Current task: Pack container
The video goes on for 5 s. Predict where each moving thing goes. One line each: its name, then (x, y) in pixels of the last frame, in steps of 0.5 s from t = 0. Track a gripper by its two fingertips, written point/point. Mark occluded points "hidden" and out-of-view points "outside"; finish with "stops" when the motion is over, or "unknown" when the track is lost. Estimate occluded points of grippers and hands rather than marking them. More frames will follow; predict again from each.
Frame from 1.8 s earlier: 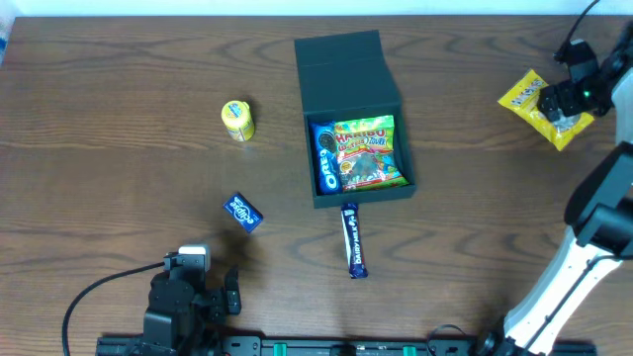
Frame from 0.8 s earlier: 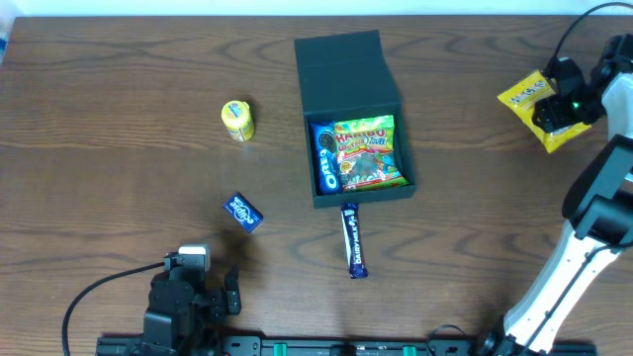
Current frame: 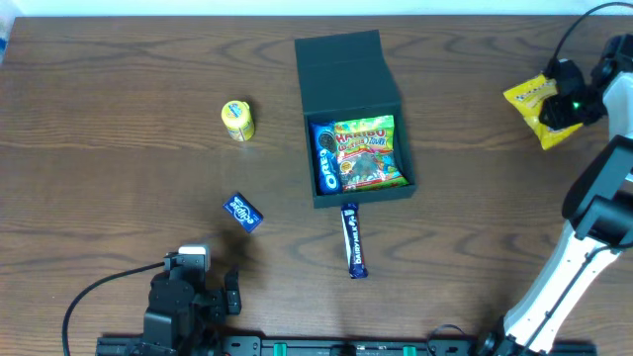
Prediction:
yellow snack bag: (547, 109) (542, 103) (524, 80) (463, 72) (393, 68) (343, 98) (334, 134) (335, 140) stops
right gripper: (543, 106)/(549, 128) (542, 104)/(548, 123) (526, 84)/(530, 94) (466, 77)/(469, 87) (397, 74)/(400, 86) (334, 99)/(338, 113) (316, 133)/(325, 146) (318, 140)/(327, 154) (309, 145)/(341, 150) (301, 150)/(355, 146) (299, 164)/(356, 153)

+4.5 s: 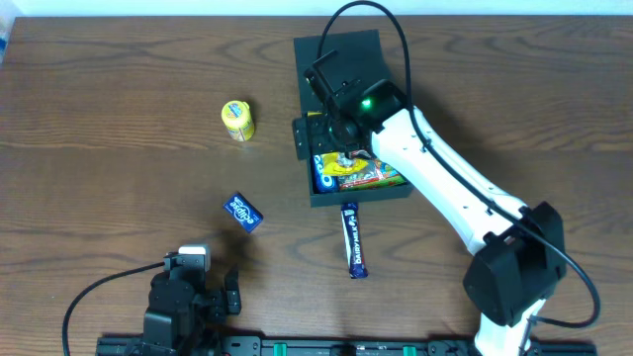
right gripper: (301, 150)/(355, 146) (299, 164)/(356, 153) (289, 180)/(347, 164) (276, 195)/(333, 177) (287, 185)/(345, 165) (308, 199)/(367, 178) (315, 218)/(374, 200) (322, 238)/(381, 222) (329, 257)/(389, 244) (346, 259)/(395, 243) (343, 262)/(391, 247)

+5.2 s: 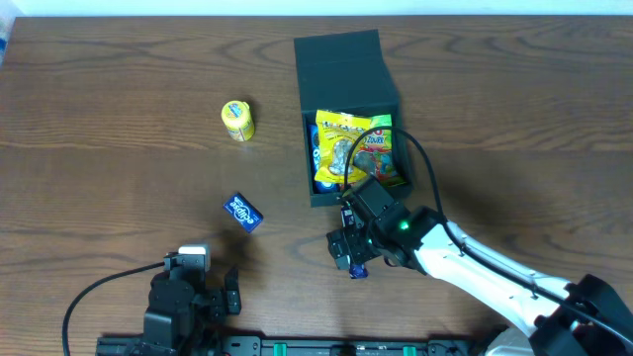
dark blue Dairy Milk chocolate bar: (353, 240) (353, 240) (353, 240) (353, 240) (354, 240) (356, 240) (357, 240) (359, 240) (359, 240) (364, 243) (361, 213)
right gripper: (340, 263)/(389, 249) (342, 258)/(384, 250) (342, 256)/(378, 252) (345, 254)/(374, 251) (348, 254)/(372, 250) (351, 253)/(370, 250) (353, 253)/(370, 249) (353, 253)/(370, 249) (353, 253)/(370, 249) (357, 256)/(374, 251) (357, 226)/(371, 217)

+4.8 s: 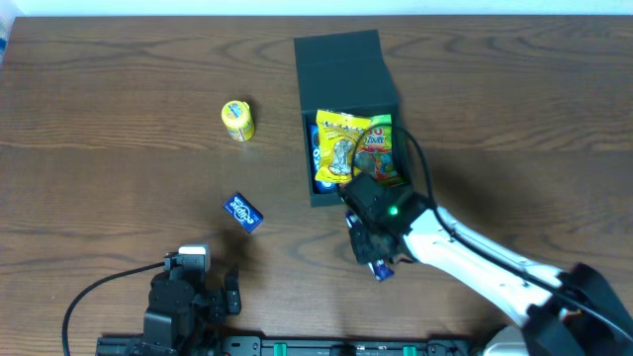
dark blue Dairy Milk chocolate bar: (368, 245) (350, 165) (357, 121) (365, 112) (353, 118) (349, 123) (349, 123) (355, 122) stops
right gripper: (361, 258)/(379, 252) (350, 177)/(358, 165) (357, 130)/(360, 115) (364, 119)/(366, 104) (356, 126)/(357, 111) (350, 130)/(351, 115) (351, 131)/(352, 115) (350, 136)/(355, 107) (338, 141)/(353, 100) (342, 149)/(360, 105) (345, 158)/(365, 113)

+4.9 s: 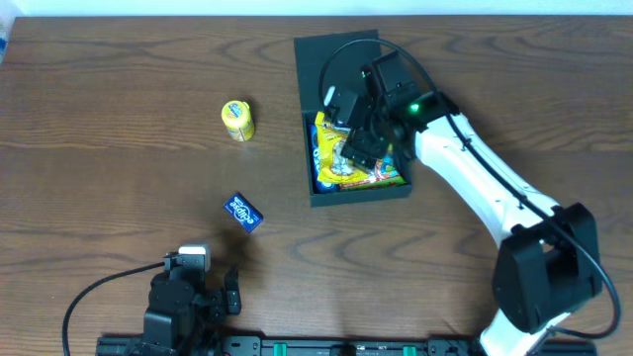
left gripper: (170, 267)/(234, 267) (170, 267)/(234, 267) (170, 267)/(234, 267) (170, 267)/(234, 267) (170, 267)/(234, 267) (170, 267)/(234, 267) (170, 267)/(234, 267) (168, 253)/(238, 252) (172, 246)/(250, 245) (184, 196)/(256, 196) (202, 162)/(268, 164)
right gripper: (345, 155)/(365, 110) (345, 170)/(367, 125) (344, 169)/(366, 124) (388, 170)/(410, 167) (434, 175)/(455, 215) (443, 191)/(458, 234) (452, 208)/(461, 253) stops

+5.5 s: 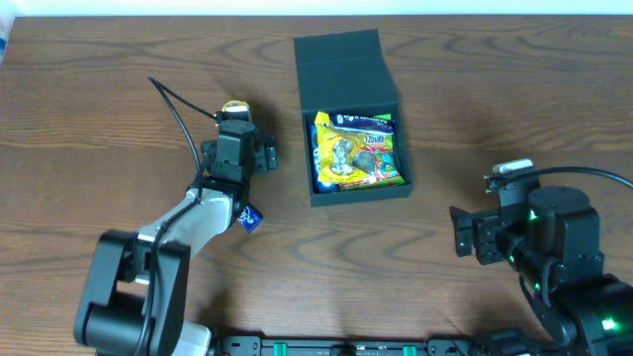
small yellow gum bottle: (237, 121) hidden hidden hidden hidden hidden hidden hidden hidden (315, 127) (363, 134)
left gripper: (209, 144)/(270, 141) (213, 134)/(272, 131) (212, 119)/(270, 113) (215, 119)/(266, 114) (218, 119)/(262, 116) (221, 120)/(260, 117) (221, 122)/(259, 119) (215, 117)/(257, 118) (254, 117)/(293, 123) (293, 118)/(329, 128) (341, 125)/(377, 132)
right gripper: (453, 208)/(462, 253) (454, 206)/(463, 251) (449, 204)/(456, 245) (456, 206)/(462, 250) (462, 208)/(468, 255) (466, 209)/(472, 258) stops

